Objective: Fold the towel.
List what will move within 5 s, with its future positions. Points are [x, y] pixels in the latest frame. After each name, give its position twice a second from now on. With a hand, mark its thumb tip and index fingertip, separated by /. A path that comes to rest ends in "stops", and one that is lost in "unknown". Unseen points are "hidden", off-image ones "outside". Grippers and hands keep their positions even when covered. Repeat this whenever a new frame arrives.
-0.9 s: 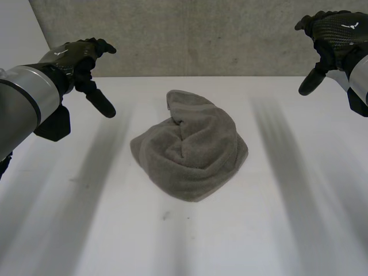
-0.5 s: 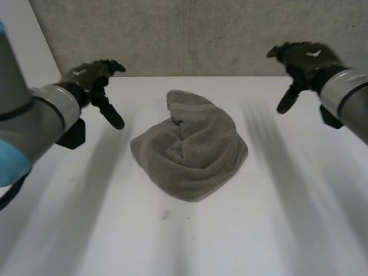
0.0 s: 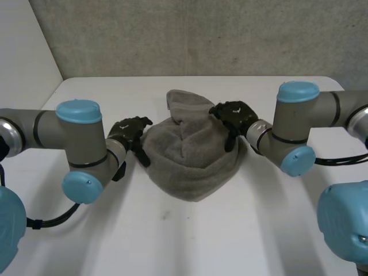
gray towel: [190, 147] [201, 158] [205, 190] [208, 221] [182, 101] [178, 157] [177, 179] [183, 137] [192, 67] [190, 56] [185, 60]
left black-gloved robot hand: [147, 164]/[151, 123] [149, 175]/[158, 156] [126, 179]/[138, 160] [103, 183]/[119, 163] [105, 92]/[113, 72] [99, 219]/[116, 170] [126, 191]/[144, 140] outside outside outside [108, 69]/[114, 56]
right black-gloved robot hand: [228, 150]/[210, 112] [244, 162]/[230, 147] [233, 177]/[218, 161] [223, 193]/[206, 175] [231, 98]/[214, 78] [256, 197]/[229, 173] [263, 225]/[234, 200] outside outside outside [276, 71]/[263, 54]

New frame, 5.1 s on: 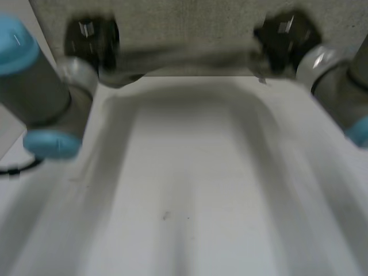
gray towel: [184, 61] [191, 97] [198, 133] [204, 161] [205, 160] [206, 158] [205, 155] [200, 155] [191, 170] stops
left black-gloved robot hand: [108, 69]/[114, 56] [108, 104]/[115, 91] [108, 140]/[115, 126] [108, 165]/[116, 151] [112, 150]/[120, 137] [112, 137]/[120, 124] [112, 143]/[120, 129] [112, 172]/[121, 158] [106, 227]/[122, 167] [138, 202]/[151, 154] [138, 208]/[147, 178]
right black-gloved robot hand: [276, 71]/[263, 54] [279, 128]/[264, 100] [283, 186]/[264, 147] [282, 231]/[262, 184] [265, 229]/[246, 186] [257, 216]/[240, 191] [282, 198]/[272, 182] [297, 193]/[286, 175] [301, 197]/[287, 175] [300, 205]/[284, 182] [300, 207]/[283, 185]

